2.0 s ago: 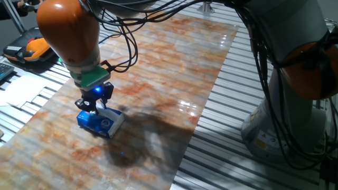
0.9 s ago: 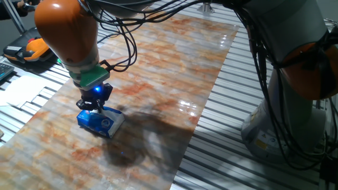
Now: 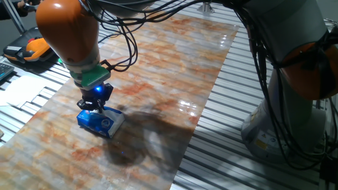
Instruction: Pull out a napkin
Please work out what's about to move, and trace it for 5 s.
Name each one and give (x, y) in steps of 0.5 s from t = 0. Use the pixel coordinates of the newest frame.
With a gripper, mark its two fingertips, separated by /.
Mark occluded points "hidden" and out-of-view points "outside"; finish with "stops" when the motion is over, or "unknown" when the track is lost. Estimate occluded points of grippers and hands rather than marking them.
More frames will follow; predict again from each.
white paper napkin: (102, 113) (102, 113) (102, 113) (102, 113) (102, 113) (102, 113) (102, 113) (102, 112) (101, 111) (99, 109) (97, 106)
gripper: (100, 111)/(102, 109) (100, 110)/(102, 109) (99, 110)/(102, 108) (100, 110)/(102, 108) (99, 109)/(102, 108) (99, 108)/(101, 107) (100, 108)/(101, 107) (100, 107)/(100, 107) (100, 105)/(100, 105) (99, 100)/(99, 100) (96, 96)/(96, 96)

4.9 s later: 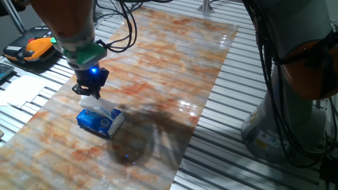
white paper napkin: (97, 107) (95, 103) (92, 99) (94, 96) (96, 93) (98, 88) (103, 81) (105, 79) (106, 79) (107, 78) (108, 86)
gripper: (97, 96)/(97, 96) (94, 90)/(94, 90) (91, 81)/(91, 81) (92, 77)/(92, 77) (92, 73)/(92, 73) (94, 69)/(94, 69) (98, 64)/(98, 64) (101, 63)/(101, 63) (102, 62)/(102, 62) (103, 62)/(103, 62) (100, 65)/(106, 61)

